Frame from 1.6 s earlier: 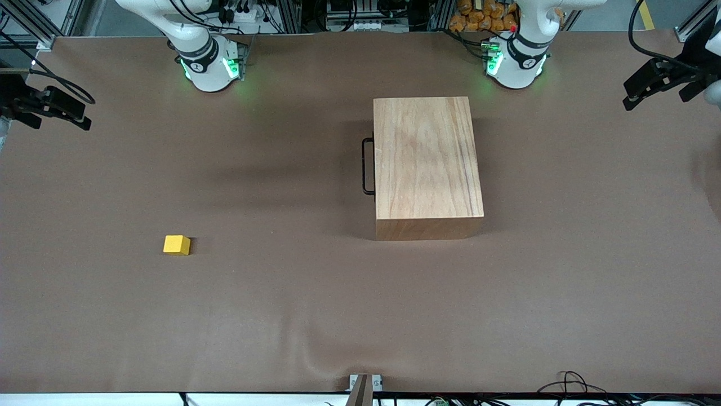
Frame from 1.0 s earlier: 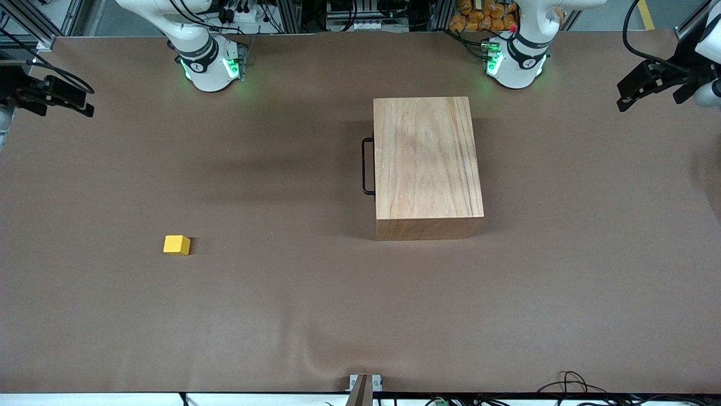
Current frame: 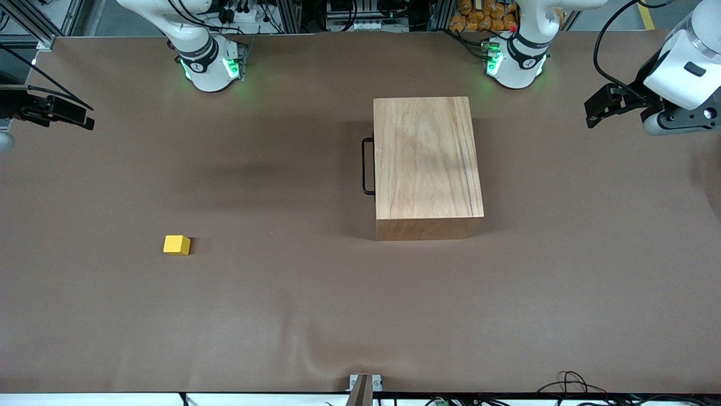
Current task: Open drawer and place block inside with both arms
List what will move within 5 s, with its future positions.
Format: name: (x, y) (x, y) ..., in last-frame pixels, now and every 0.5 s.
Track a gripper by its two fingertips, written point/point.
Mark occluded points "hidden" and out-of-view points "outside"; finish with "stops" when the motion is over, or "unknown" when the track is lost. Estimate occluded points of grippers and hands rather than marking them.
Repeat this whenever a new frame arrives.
robot's left gripper: (591, 124)/(641, 119) (580, 122)/(631, 121) (538, 130)/(587, 133) (490, 140)/(536, 145) (420, 165)/(462, 164) (358, 176)/(395, 169) (332, 176)/(366, 168) (327, 173)/(358, 166) (333, 169)/(363, 164) stops
robot's right gripper: (51, 122)/(92, 125) (38, 127)/(78, 132) (39, 128)/(77, 134) (49, 123)/(86, 128) (49, 131)/(86, 136) (59, 140)/(95, 146) (72, 148)/(106, 153) (81, 149)/(114, 154) (95, 149)/(127, 154) (102, 149)/(135, 154) (121, 149)/(154, 151)

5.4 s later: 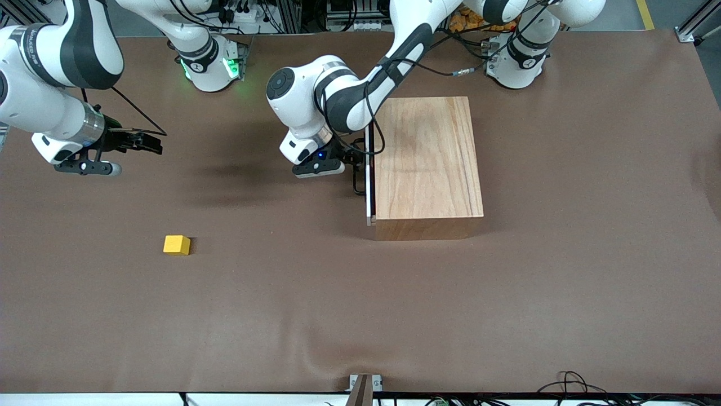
yellow block: (177, 245) (177, 245) (177, 245) (177, 245) (177, 245) (177, 245) (177, 245) (169, 242) (141, 219) (118, 193) (141, 179)
wooden drawer with black handle: (413, 169) (405, 169) (401, 169) (396, 169) (391, 169) (385, 169) (379, 169) stops
robot's left gripper: (327, 172)/(356, 168) (317, 172)/(347, 169) (313, 173)/(343, 171) (306, 173)/(336, 172) (303, 174)/(333, 174) (298, 176)/(329, 176) (290, 177)/(321, 178) (284, 177)/(316, 179) (276, 175)/(309, 178) (278, 170)/(312, 173) (302, 165)/(342, 163)
robot's right gripper: (126, 149)/(159, 150) (128, 150)/(160, 152) (128, 168)/(161, 170) (143, 206)/(174, 207) (149, 225)/(179, 227) (152, 244)/(181, 246) (161, 249)/(189, 250) (168, 250)/(185, 251) (136, 224)/(156, 224) (114, 196)/(136, 195) (138, 182)/(159, 183)

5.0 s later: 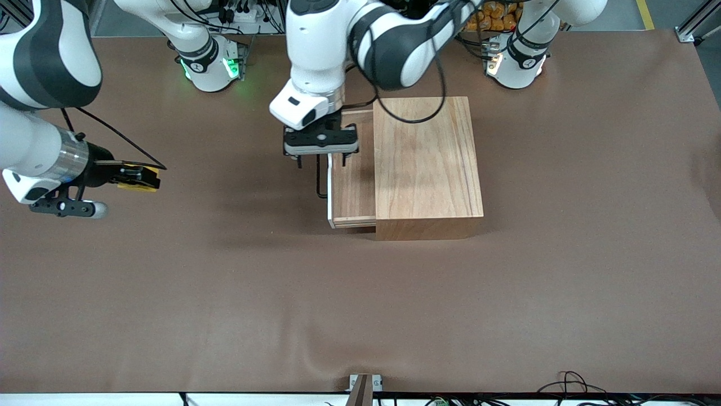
yellow block: (139, 179) (194, 170) (250, 166) (303, 168) (330, 168) (341, 179) (348, 180) stops
robot's left gripper: (299, 165)/(339, 163) (350, 177)/(394, 169) (417, 179)/(464, 169) (527, 170)/(579, 161) (645, 131)/(702, 122) (688, 122)/outside outside outside outside outside outside
robot's right gripper: (136, 182)/(158, 184) (195, 170)/(216, 176) (249, 164)/(267, 175) (296, 164)/(307, 180) (325, 160)/(331, 178) (337, 170)/(339, 188) (348, 169)/(351, 187) (352, 169)/(355, 195) (334, 159)/(339, 192) (256, 161)/(273, 194) (165, 149)/(195, 172)

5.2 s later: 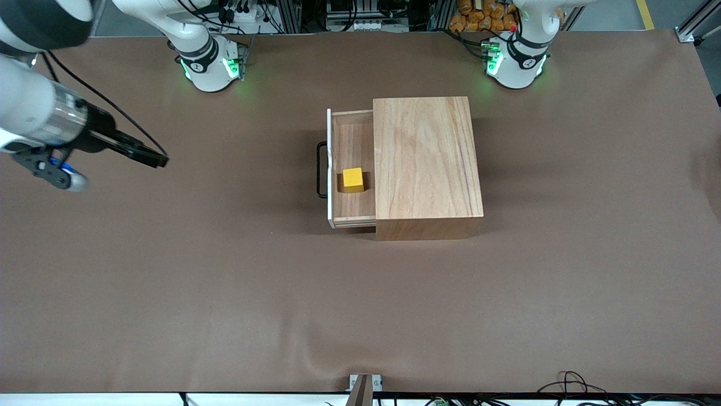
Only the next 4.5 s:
robot's left gripper: outside outside outside outside outside (714, 108)/outside (704, 118)/outside (708, 118)/outside (684, 123)/outside (648, 117)/(700, 114)
robot's right gripper: (135, 143)/(167, 162) (71, 142)/(109, 146) (30, 127)/(75, 123) (44, 124)/(90, 125) (41, 124)/(86, 125) (36, 123)/(82, 125) (52, 125)/(95, 124) (62, 126)/(104, 125) (77, 126)/(121, 123) (73, 125)/(116, 125)

